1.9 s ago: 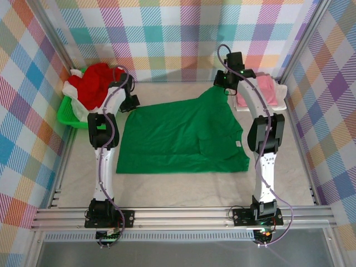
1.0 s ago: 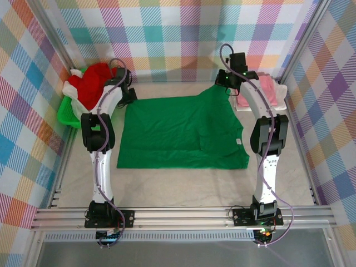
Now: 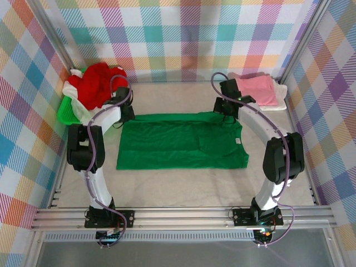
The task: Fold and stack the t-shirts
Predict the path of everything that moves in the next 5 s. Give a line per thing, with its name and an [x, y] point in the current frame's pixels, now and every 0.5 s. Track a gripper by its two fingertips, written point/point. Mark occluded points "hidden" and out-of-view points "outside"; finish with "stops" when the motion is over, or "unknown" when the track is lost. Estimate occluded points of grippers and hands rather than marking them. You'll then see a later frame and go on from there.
robot's left gripper: [123, 117]/[123, 117] [115, 127]/[122, 125] [127, 126]/[134, 125] [137, 131]/[144, 130] [131, 134]/[137, 132] [127, 134]/[133, 132] stops
robot's right gripper: [221, 107]/[221, 107] [217, 125]/[223, 126] [224, 122]/[230, 125] [219, 118]/[225, 122] [223, 123]/[223, 124] [223, 120]/[228, 124] [220, 126]/[222, 128] [225, 122]/[225, 122] [229, 125]/[229, 125] [231, 120]/[234, 123] [218, 130]/[223, 134]

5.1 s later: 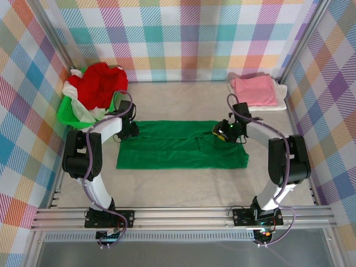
robot's left gripper: [126, 135]/[133, 133] [126, 136]/[133, 135] [126, 137]/[133, 135] [125, 136]/[132, 134] [125, 135]/[133, 133] [125, 132]/[132, 130] [125, 132]/[133, 130] [126, 134]/[133, 132] [128, 136]/[135, 134] [133, 126]/[139, 125] [133, 152]/[138, 149]
robot's right gripper: [214, 132]/[219, 136] [211, 135]/[212, 135] [215, 127]/[216, 127] [218, 135]/[224, 137] [226, 138]/[231, 143] [226, 139]/[226, 139] [230, 138]/[231, 138] [226, 141]/[232, 142] [221, 139]/[225, 141] [221, 141]/[225, 143] [214, 130]/[218, 132]

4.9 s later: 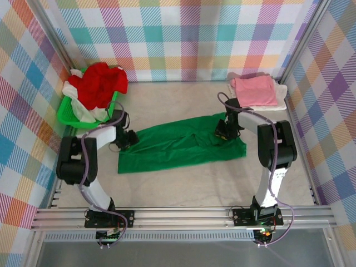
green t-shirt: [181, 143] [182, 149] [182, 150] [182, 148] [181, 145] [180, 142] stops
robot's left gripper: [131, 145]/[136, 142] [137, 166]/[143, 165] [149, 143]/[154, 142] [149, 150]/[153, 150] [151, 152]/[156, 151] [155, 148]/[159, 147] [155, 149]/[158, 148] [154, 150]/[158, 149] stops
robot's right gripper: [217, 135]/[221, 137] [210, 108]/[215, 110] [213, 126]/[218, 129] [205, 115]/[209, 118] [192, 96]/[196, 99] [194, 108]/[196, 110] [192, 111]/[194, 113] stops

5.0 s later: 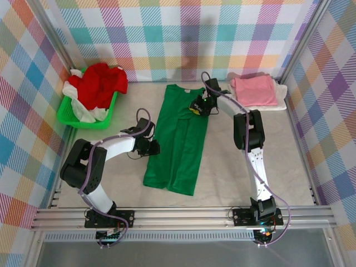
robot's left gripper: [154, 152]/[158, 152] [154, 152]/[158, 152] [154, 152]/[158, 152] [154, 152]/[158, 152] [154, 152]/[158, 152] [154, 151]/[158, 150] [152, 152]/[156, 152] [153, 156]/[157, 155] [155, 154]/[159, 153] [154, 145]/[160, 142] [149, 177]/[156, 175]
robot's right gripper: [190, 109]/[193, 111] [187, 107]/[190, 109] [189, 109]/[189, 109] [190, 104]/[190, 104] [192, 106]/[192, 106] [192, 112]/[196, 115] [193, 99]/[196, 101] [196, 103]/[199, 106] [195, 94]/[198, 96] [196, 92]/[200, 96] [200, 161]/[206, 163]

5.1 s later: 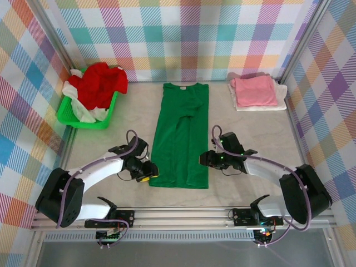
green t-shirt: [182, 138] [182, 138] [182, 138] [183, 138] [183, 138] [182, 139] [182, 139] [182, 137] [183, 132] [184, 127] [184, 124]
robot's left gripper: [149, 178]/[157, 176] [147, 183]/[155, 181] [149, 179]/[156, 177] [157, 176]/[158, 176] [159, 179]/[159, 179] [155, 182]/[155, 182] [154, 183]/[154, 183] [157, 184]/[157, 184] [158, 176]/[159, 176] [159, 139]/[159, 139] [157, 129]/[157, 129]
robot's right gripper: [200, 161]/[206, 162] [198, 158]/[204, 160] [199, 161]/[205, 162] [201, 166]/[208, 168] [205, 182]/[212, 186] [200, 181]/[206, 185] [204, 182]/[205, 183] [205, 183]/[205, 183] [204, 175]/[204, 175] [205, 142]/[205, 142] [205, 130]/[205, 130]

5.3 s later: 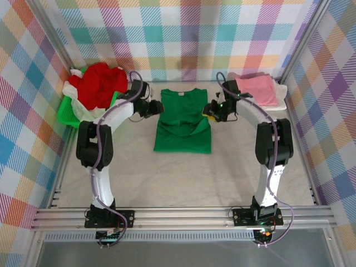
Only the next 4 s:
robot's left gripper: [155, 113]/[161, 111] [156, 128]/[160, 127] [170, 131]/[173, 131] [166, 108]/[170, 108] [174, 126]/[176, 126] [174, 122]/[176, 122] [166, 113]/[168, 113] [162, 118]/[166, 117] [158, 138]/[161, 138]
robot's right gripper: [204, 114]/[209, 117] [201, 125]/[203, 126] [189, 134]/[189, 134] [189, 120]/[189, 120] [192, 116]/[193, 116] [201, 128]/[202, 128] [198, 132]/[199, 133] [191, 130]/[192, 130] [202, 122]/[204, 122]

